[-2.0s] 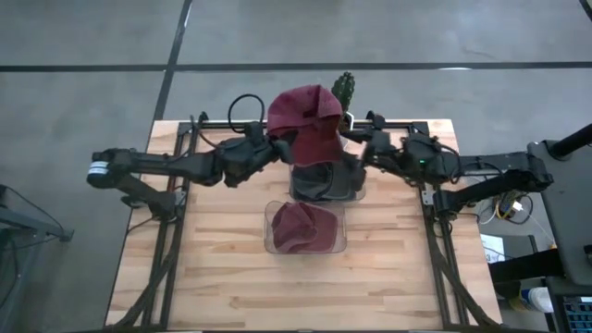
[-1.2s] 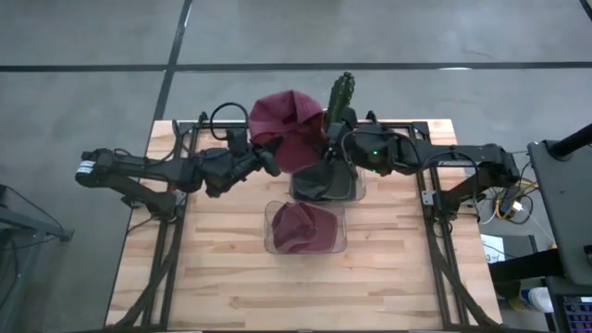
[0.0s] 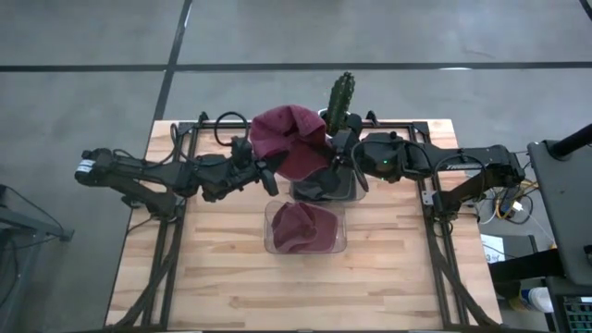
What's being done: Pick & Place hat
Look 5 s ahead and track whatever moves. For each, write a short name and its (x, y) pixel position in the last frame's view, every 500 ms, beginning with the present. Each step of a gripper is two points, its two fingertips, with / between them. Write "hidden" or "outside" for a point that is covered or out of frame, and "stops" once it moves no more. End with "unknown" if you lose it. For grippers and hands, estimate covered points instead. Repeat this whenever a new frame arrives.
maroon baseball cap: (290, 140) (290, 141) (290, 142) (305, 171) (302, 228) (301, 231) stops
robot's left gripper: (285, 149)/(286, 150) (285, 150)/(287, 152) (282, 161)/(287, 167) (259, 186)/(262, 192) (245, 173)/(250, 179) stops
robot's right gripper: (311, 141)/(311, 141) (311, 141)/(311, 141) (312, 141)/(312, 141) (322, 164)/(322, 163) (314, 213)/(314, 213) (307, 221)/(307, 220) (307, 222)/(306, 221) (309, 223)/(307, 215) (307, 211)/(305, 202) (303, 208)/(303, 208) (306, 211)/(306, 211)

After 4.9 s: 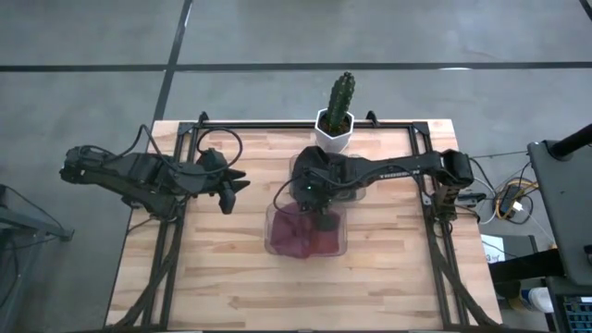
robot's left gripper: (245, 174)/(249, 181) (245, 172)/(249, 179) (245, 172)/(249, 179) (245, 172)/(249, 179) (244, 172)/(249, 179) (236, 170)/(240, 178) (234, 178)/(235, 186) (230, 184)/(231, 191) (233, 197)/(232, 205) (235, 201)/(234, 209) (235, 202)/(234, 211)
robot's right gripper: (305, 210)/(305, 210) (306, 212)/(306, 212) (303, 213)/(303, 213) (303, 215)/(301, 210) (308, 215)/(305, 206) (332, 208)/(330, 201) (366, 191)/(365, 185) (397, 189)/(396, 185) (411, 197)/(409, 192) (394, 198)/(392, 193) (392, 205)/(390, 200)

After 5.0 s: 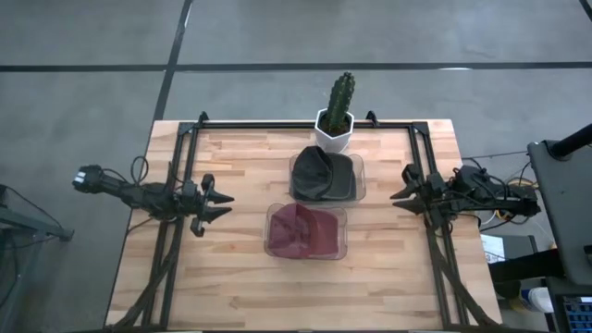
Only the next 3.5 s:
robot's right gripper: (392, 205)/(390, 200) (378, 207)/(377, 203) stops

